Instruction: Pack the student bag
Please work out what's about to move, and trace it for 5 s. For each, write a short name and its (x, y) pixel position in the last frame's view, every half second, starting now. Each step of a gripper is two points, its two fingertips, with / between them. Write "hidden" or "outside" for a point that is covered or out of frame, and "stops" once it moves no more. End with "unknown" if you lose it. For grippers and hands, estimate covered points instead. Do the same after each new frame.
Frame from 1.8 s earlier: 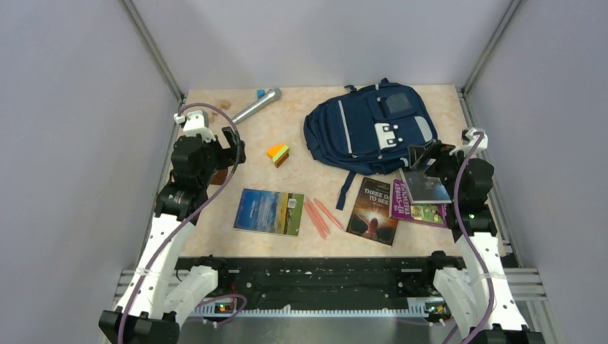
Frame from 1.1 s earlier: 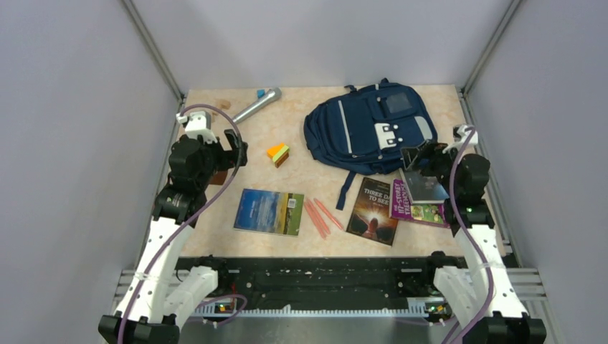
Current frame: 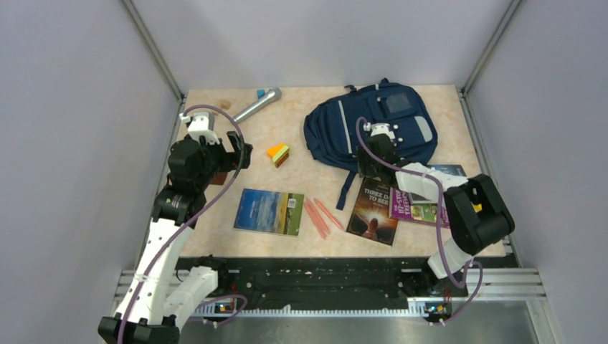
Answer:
navy blue backpack: (371, 128) (367, 128) (364, 127) (361, 128) (363, 135) (365, 141) (365, 142) (363, 143) (352, 141) stops
robot's left gripper: (223, 147)/(250, 146) (222, 150)/(249, 149) (229, 152)/(255, 154) (277, 160)/(298, 172) (307, 141)/(323, 160) (322, 144)/(332, 166) (318, 154)/(325, 176) (324, 164)/(324, 164) (326, 166)/(326, 166) (329, 170)/(329, 170) (328, 172)/(328, 172)
robot's right gripper: (363, 168)/(381, 165) (376, 163)/(379, 163) (369, 151)/(375, 150) (359, 145)/(364, 144) (360, 151)/(365, 149) (364, 155)/(369, 154) (365, 155)/(371, 154) (371, 155)/(376, 155) (367, 145)/(373, 145) (365, 145)/(384, 146) (373, 168)/(389, 171)

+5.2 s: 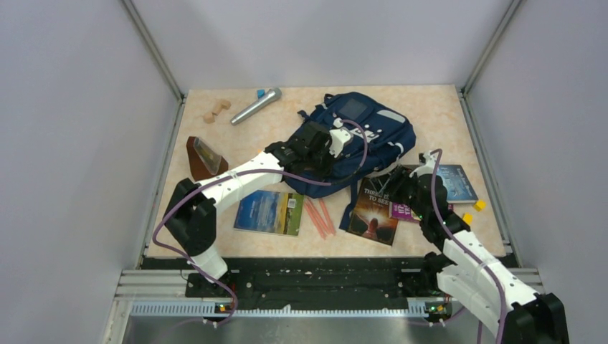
robot's right gripper: (373, 178)/(385, 183) (379, 177)/(385, 182) (382, 170)/(386, 175) (381, 165)/(384, 170) (378, 164)/(380, 168) (377, 161)/(379, 165) (377, 165)/(379, 170) (377, 164)/(379, 167) (378, 162)/(379, 164) (378, 163)/(378, 163) (373, 162)/(373, 162)

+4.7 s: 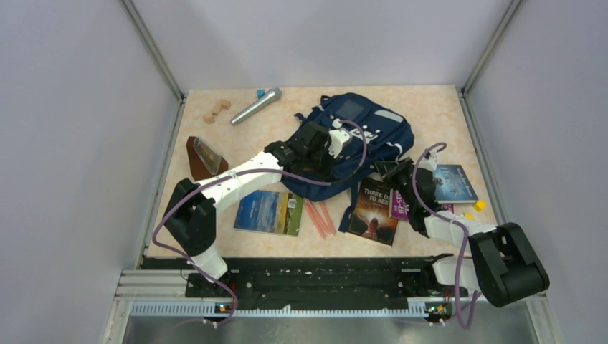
robot's left gripper: (329, 175)/(329, 175) (330, 175)/(330, 175) (329, 175)/(329, 175) (329, 176)/(329, 176) (328, 176)/(328, 176) (318, 152)/(332, 165) (299, 159)/(313, 176) (307, 175)/(317, 190) (315, 183)/(315, 183) (322, 187)/(322, 187) (325, 185)/(325, 185)
robot's right gripper: (377, 162)/(377, 162) (370, 165)/(370, 165) (361, 169)/(361, 169) (346, 176)/(346, 176) (338, 177)/(338, 177) (348, 178)/(348, 178) (359, 173)/(359, 173) (361, 173)/(361, 173) (361, 173)/(361, 173) (362, 173)/(362, 173) (357, 175)/(357, 175)

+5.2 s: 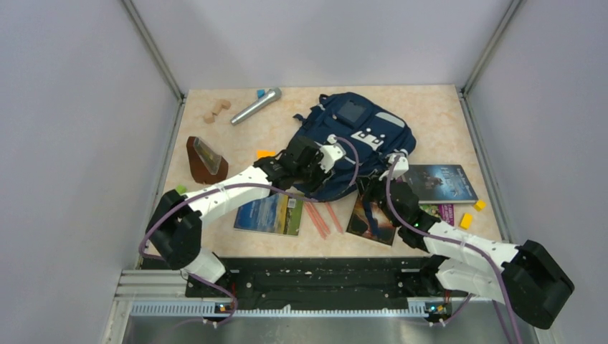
robot's left gripper: (315, 177)/(322, 186) (301, 168)/(313, 185) (318, 176)/(318, 177) (325, 180)/(325, 180) (326, 178)/(326, 178) (332, 176)/(332, 176) (335, 178)/(335, 178) (338, 177)/(338, 177) (334, 178)/(336, 179) (325, 170)/(333, 174) (324, 190)/(333, 194)
robot's right gripper: (356, 176)/(356, 176) (358, 174)/(358, 174) (358, 174)/(358, 174) (357, 173)/(357, 173) (356, 173)/(356, 173) (355, 172)/(355, 172) (353, 173)/(353, 173) (349, 175)/(349, 175) (345, 179)/(345, 179) (338, 188)/(339, 187) (343, 183)/(357, 179)

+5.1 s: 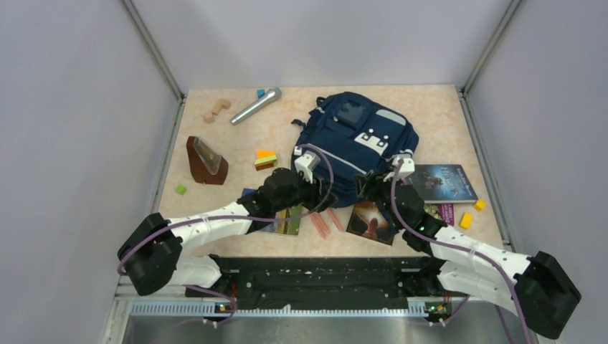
robot's left gripper: (329, 194)/(337, 199) (344, 206)/(352, 210) (342, 203)/(351, 206) (339, 199)/(348, 202) (336, 200)/(346, 203) (335, 198)/(345, 201) (338, 191)/(347, 193) (340, 192)/(345, 193) (343, 193)/(343, 193) (338, 187)/(338, 187) (328, 185)/(328, 185)
robot's right gripper: (356, 175)/(370, 174) (359, 179)/(375, 182) (357, 184)/(368, 188) (360, 187)/(371, 192) (361, 190)/(365, 192) (362, 181)/(362, 181) (363, 177)/(363, 177) (363, 179)/(363, 179) (365, 179)/(365, 179) (372, 173)/(372, 173) (374, 171)/(374, 171)

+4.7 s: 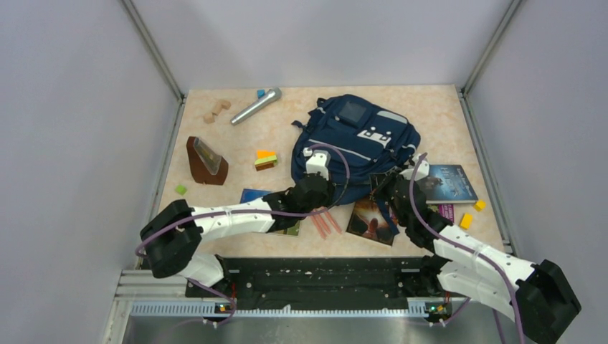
navy blue backpack: (354, 148) (355, 146) (354, 143) (349, 140) stops
robot's left gripper: (333, 187)/(333, 187) (323, 183)/(323, 183) (310, 179)/(310, 179) (300, 172)/(300, 172) (312, 184)/(312, 184) (318, 185)/(318, 185) (319, 187)/(319, 187) (319, 188)/(319, 188) (319, 190)/(319, 190) (316, 181)/(316, 181) (311, 180)/(311, 180)
robot's right gripper: (372, 174)/(372, 174) (374, 168)/(374, 168) (375, 164)/(375, 164) (373, 161)/(373, 161) (371, 150)/(376, 151) (362, 171)/(379, 176) (343, 190)/(357, 198) (338, 190)/(350, 199) (343, 191)/(344, 192) (357, 180)/(357, 180) (364, 181)/(364, 181)

